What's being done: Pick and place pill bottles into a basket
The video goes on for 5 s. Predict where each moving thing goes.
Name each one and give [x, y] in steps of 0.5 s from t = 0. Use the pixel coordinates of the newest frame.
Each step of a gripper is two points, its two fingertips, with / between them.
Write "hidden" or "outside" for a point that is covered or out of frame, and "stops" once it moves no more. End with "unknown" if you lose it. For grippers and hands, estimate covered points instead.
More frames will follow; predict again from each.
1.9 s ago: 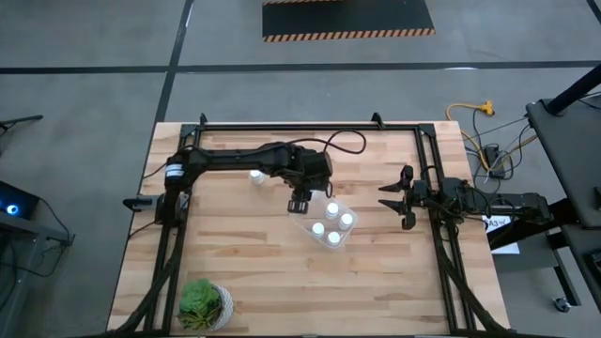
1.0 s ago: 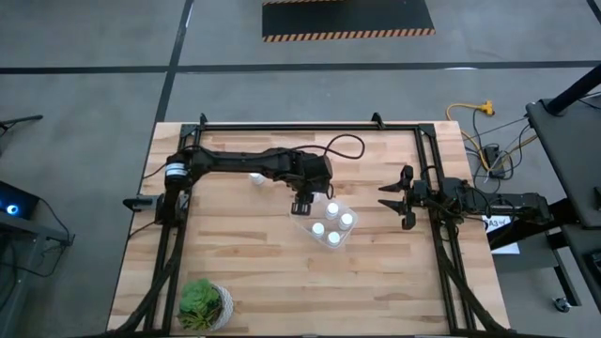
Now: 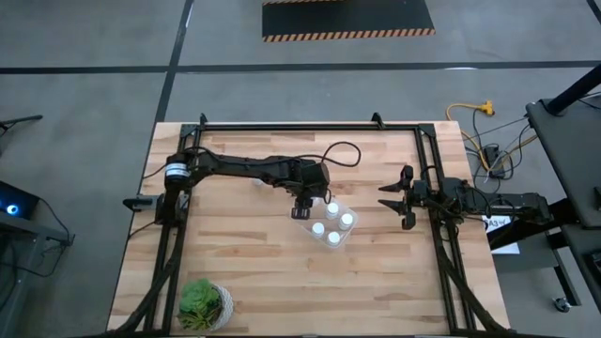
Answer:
robot's left gripper: [317, 190]/[316, 198] [318, 190]/[316, 199] [318, 187]/[316, 201] [316, 176]/[316, 193] [296, 171]/[296, 188] [277, 169]/[279, 185] [263, 170]/[265, 186] [254, 163]/[257, 177] [256, 160]/[259, 174] stops

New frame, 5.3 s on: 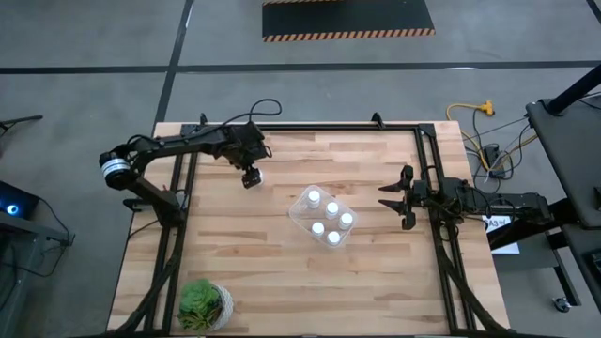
white pill bottle: [256, 177] [256, 177] [256, 177] [257, 176] [261, 176] [264, 181] [270, 190] [275, 193] [286, 200] [298, 207] [301, 211]
robot's left gripper: [258, 159]/[261, 172] [258, 162]/[262, 174] [259, 161]/[263, 172] [260, 163]/[262, 170] [263, 162]/[266, 169] [265, 169]/[267, 177] [268, 180]/[271, 188] [273, 182]/[275, 191] [285, 186]/[287, 195] [301, 199]/[301, 209] [309, 204]/[309, 214]

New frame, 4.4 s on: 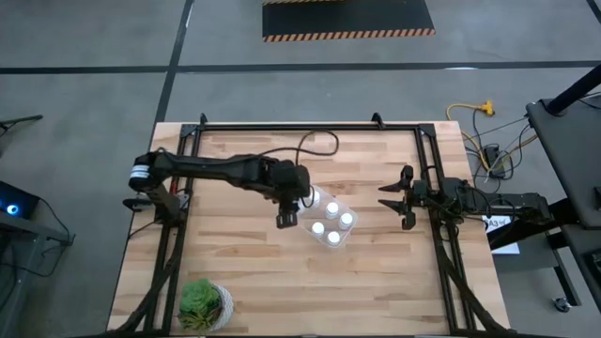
robot's left gripper: [299, 196]/[299, 205] [308, 204]/[307, 214] [311, 207]/[311, 216] [310, 210]/[309, 219] [305, 208]/[305, 221] [309, 198]/[308, 213] [306, 193]/[305, 208] [280, 184]/[280, 200] [250, 176]/[252, 190] [231, 163]/[230, 177] [199, 159]/[195, 172]

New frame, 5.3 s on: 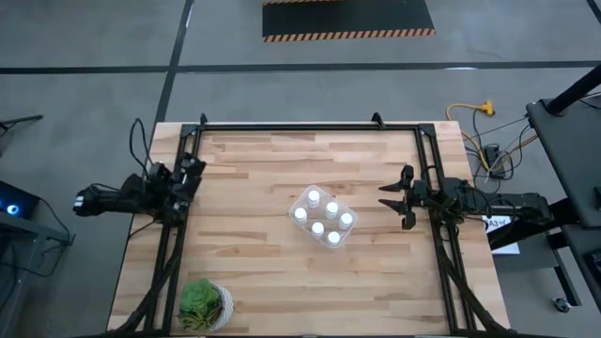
robot's left gripper: [201, 163]/[197, 176] [224, 192]/[219, 207] [237, 202]/[234, 217] [242, 206]/[240, 220] stops

